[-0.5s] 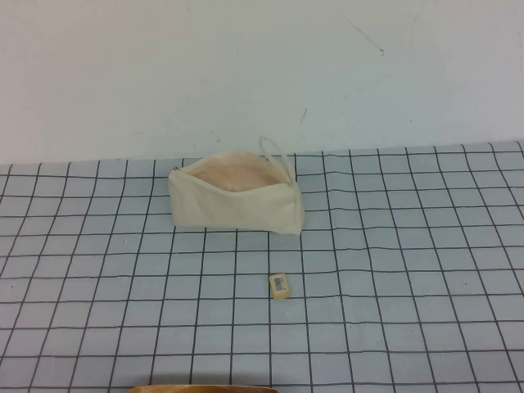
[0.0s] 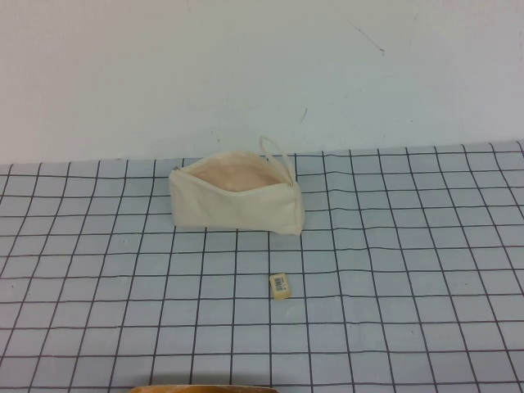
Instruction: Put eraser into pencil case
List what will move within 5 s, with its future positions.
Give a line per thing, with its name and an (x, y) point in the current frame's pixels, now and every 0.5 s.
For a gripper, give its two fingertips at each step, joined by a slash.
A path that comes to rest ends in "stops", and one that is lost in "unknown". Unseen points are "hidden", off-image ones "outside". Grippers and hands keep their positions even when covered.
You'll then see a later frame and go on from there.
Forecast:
small yellow eraser: (280, 286) (280, 286) (280, 286) (280, 286) (280, 286) (280, 286) (280, 286) (280, 286) (273, 231) hidden hidden
robot's right gripper: outside outside outside outside outside (342, 278)/(347, 272) (269, 278)/(301, 262) (266, 290)/(291, 277) (261, 236)/(273, 229) (222, 158)/(241, 145) (259, 124)/(264, 121)

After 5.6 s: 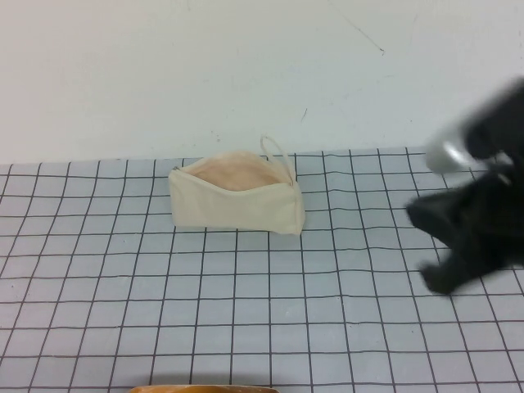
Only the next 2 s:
robot's right gripper: (406, 207)/(406, 207) outside outside outside outside

